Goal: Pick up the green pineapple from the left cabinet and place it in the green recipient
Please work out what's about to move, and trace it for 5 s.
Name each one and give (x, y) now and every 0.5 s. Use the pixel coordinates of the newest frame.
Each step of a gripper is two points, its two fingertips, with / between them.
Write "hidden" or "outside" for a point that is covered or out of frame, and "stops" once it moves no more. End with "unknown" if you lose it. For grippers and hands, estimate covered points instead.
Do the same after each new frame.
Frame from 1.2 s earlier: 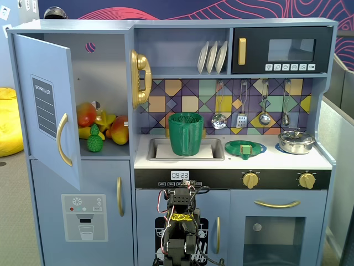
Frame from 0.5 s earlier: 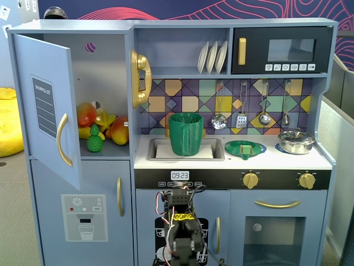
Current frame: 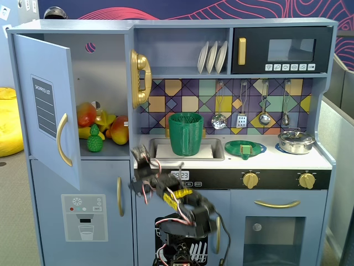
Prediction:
green toy pineapple: (95, 140) (95, 140) (95, 140) (95, 140) (95, 140) (96, 139) (95, 138) (120, 134) (157, 128) hidden hidden
gripper: (135, 181)/(135, 180) (112, 144)/(110, 131) (103, 136)/(101, 121) (105, 136)/(102, 120) (103, 135)/(99, 117) (99, 134)/(95, 117) (97, 134)/(95, 130) (111, 133)/(108, 128) (169, 120)/(168, 114) (185, 95)/(184, 90) (189, 97)/(189, 82)

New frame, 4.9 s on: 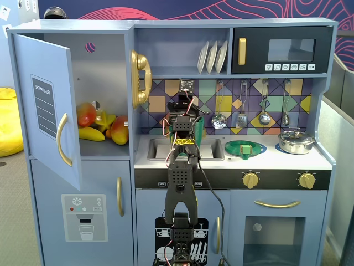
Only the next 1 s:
gripper: (188, 97)/(189, 83) (189, 116)/(189, 114) (190, 192)/(190, 192)

